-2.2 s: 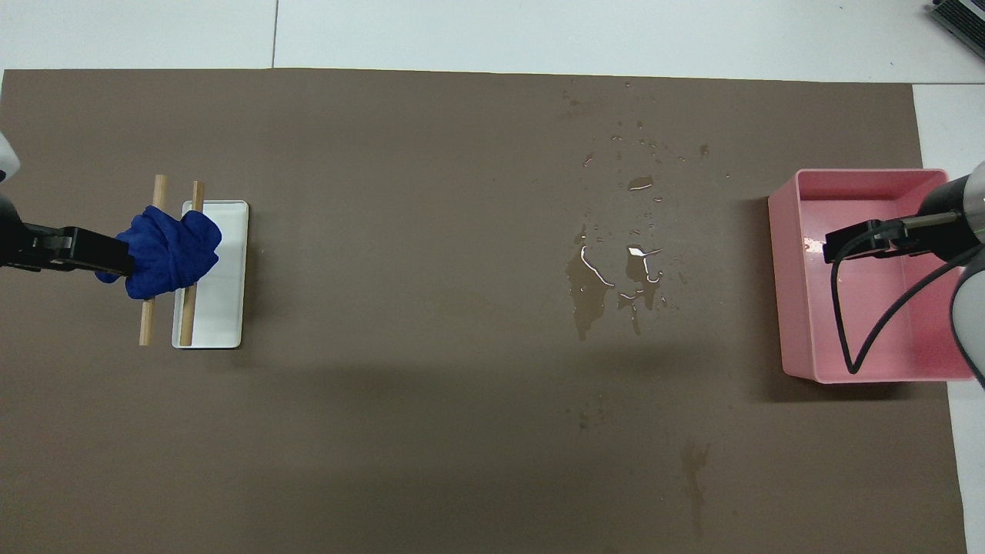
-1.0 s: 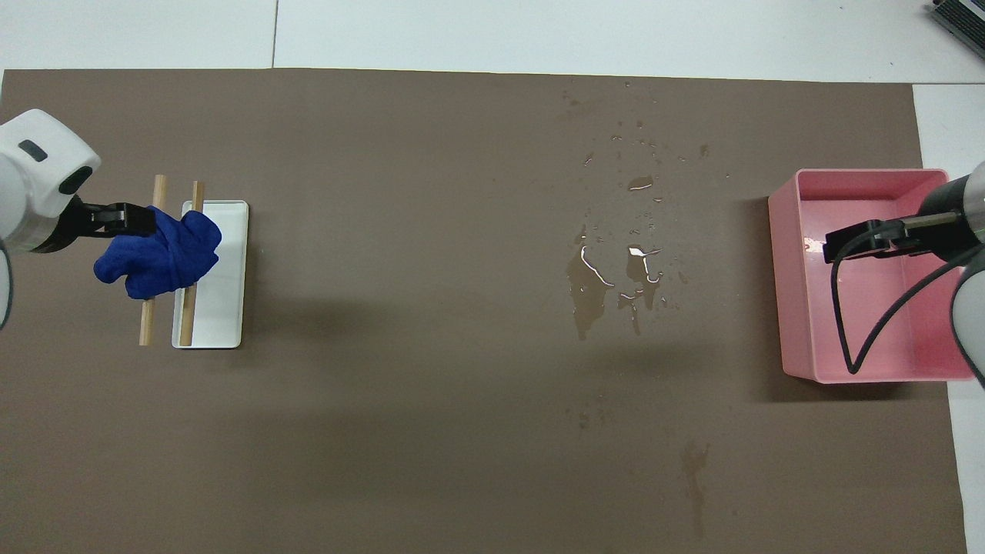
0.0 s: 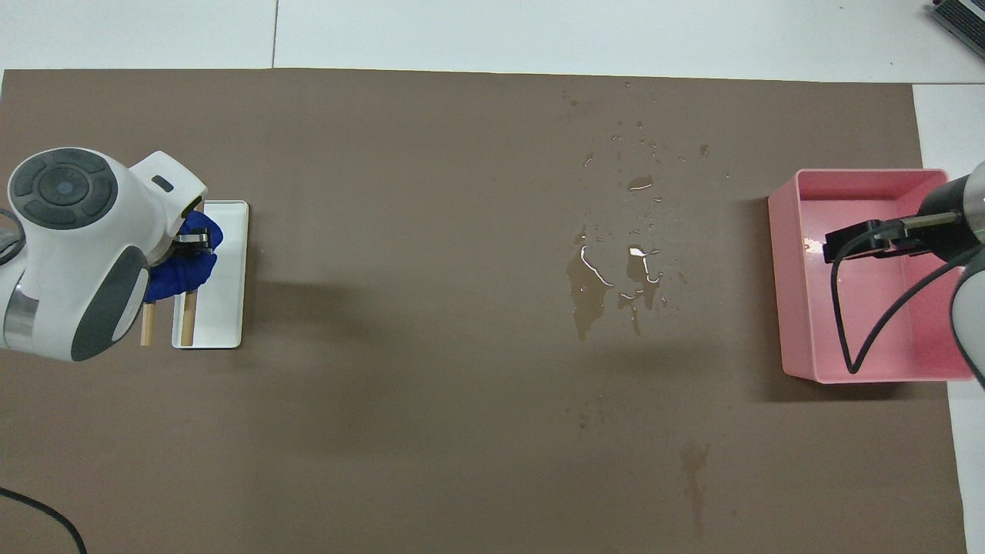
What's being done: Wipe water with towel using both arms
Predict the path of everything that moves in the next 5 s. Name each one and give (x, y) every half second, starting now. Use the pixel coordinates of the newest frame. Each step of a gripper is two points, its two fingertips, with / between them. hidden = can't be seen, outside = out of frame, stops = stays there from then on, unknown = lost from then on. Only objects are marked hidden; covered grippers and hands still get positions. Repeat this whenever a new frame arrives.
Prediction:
blue towel: (166, 255) (177, 258) (199, 252) (250, 227) (356, 223) (466, 234) (513, 242) (553, 244) (573, 246) stops
robot's left gripper: (194, 249)/(134, 253) (166, 252)/(139, 254) (191, 237)/(176, 247) (272, 200)/(270, 221) (382, 191)/(384, 212) (453, 210)/(456, 231) (503, 225)/(506, 247) (553, 225)/(559, 246) (554, 225)/(560, 247) (565, 229)/(571, 251) (563, 229)/(569, 251)
robot's right gripper: (907, 248)/(828, 254) (907, 248)/(828, 254) (907, 248)/(828, 254) (907, 248)/(828, 254) (883, 252)/(808, 250) (774, 257)/(719, 217) (675, 239)/(653, 160) (602, 277)/(576, 200) (603, 288)/(577, 213) (592, 281)/(569, 207) (580, 262)/(568, 225)

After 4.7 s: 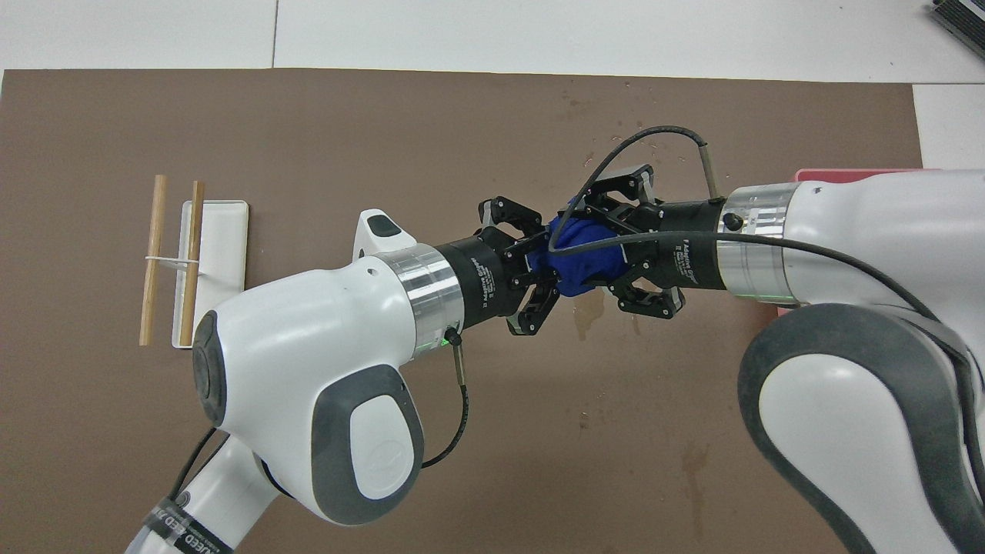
blue towel: (579, 252) (576, 251) (563, 250) (557, 288) (586, 322) (583, 314) (591, 295) (621, 276) (622, 263) (591, 253) (571, 253)
robot's left gripper: (567, 230)/(572, 252) (563, 229)/(569, 250) (542, 201)/(557, 253) (452, 149)/(451, 231) (328, 144)/(289, 208) (226, 203)/(146, 216) (139, 251)/(52, 247) (124, 247)/(37, 245) (123, 253)/(39, 247) (134, 260)/(52, 251) (119, 261)/(37, 255)
robot's right gripper: (587, 278)/(566, 212) (579, 261)/(568, 225) (575, 257)/(566, 234) (572, 293)/(558, 275) (602, 337)/(584, 330) (579, 326)/(563, 323) (616, 291)/(600, 292) (654, 261)/(638, 265) (667, 246)/(651, 254) (627, 227)/(611, 232) (589, 240)/(572, 242)

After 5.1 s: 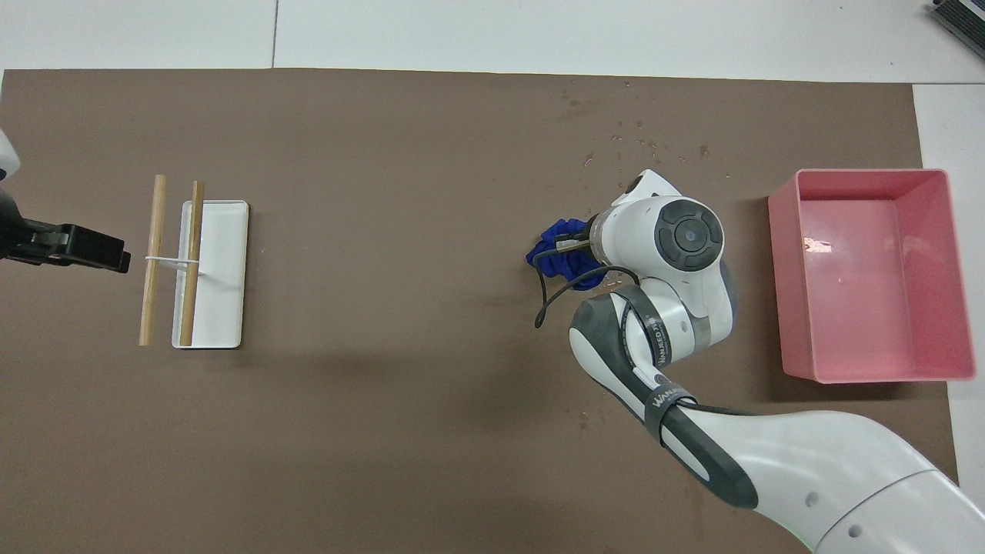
blue towel: (568, 254) (563, 288) (559, 321) (626, 291) (654, 254) (606, 235) (586, 260) (627, 256) (624, 249) (555, 264) (529, 276)
robot's right gripper: (586, 245)/(569, 246) (572, 273)/(555, 273) (586, 312)/(569, 313) (652, 278)/(636, 283) (677, 235)/(661, 240) (611, 213)/(594, 216) (611, 253)/(594, 255) (655, 249)/(639, 253) (657, 219)/(641, 225) (571, 242)/(555, 242) (545, 266)/(529, 262)

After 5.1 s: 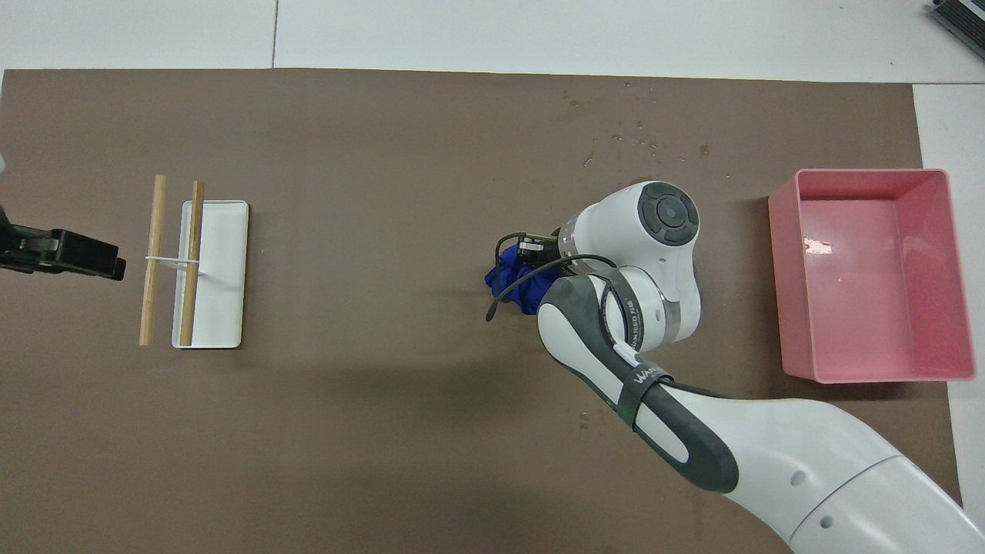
blue towel: (526, 279) (616, 281) (786, 273) (880, 263) (855, 266) (837, 271) stops
robot's right gripper: (546, 269)/(530, 266) (633, 270)/(616, 271) (841, 268)/(821, 274) (911, 247)/(892, 257) (953, 212)/(896, 252) (895, 234)/(820, 257) (891, 257)/(814, 272) (874, 256)/(796, 273) (864, 244)/(787, 262) (857, 238)/(778, 258) (885, 238)/(806, 252)

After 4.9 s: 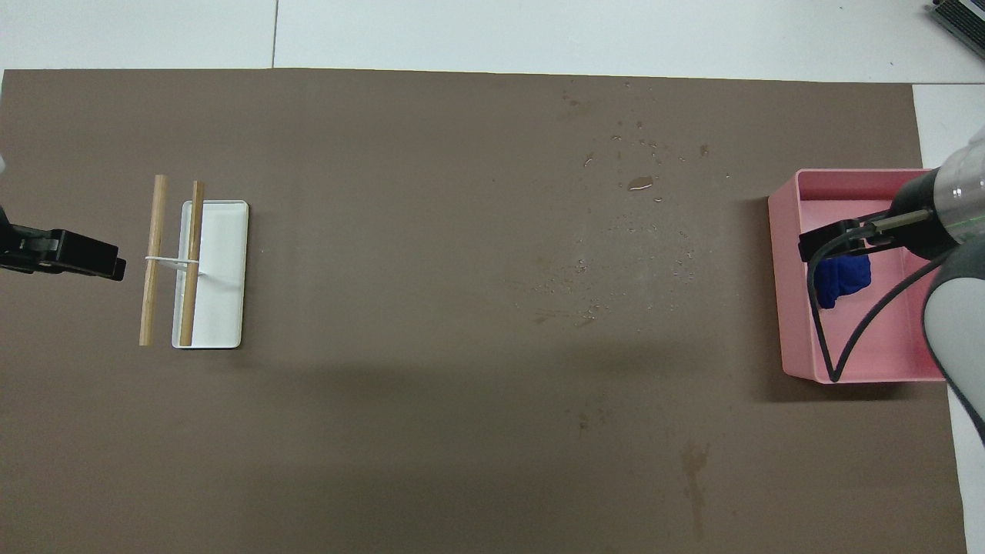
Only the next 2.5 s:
robot's right gripper: (883, 238)/(803, 252) (876, 239)/(797, 252) (897, 240)/(818, 248) (911, 235)/(831, 243) stops

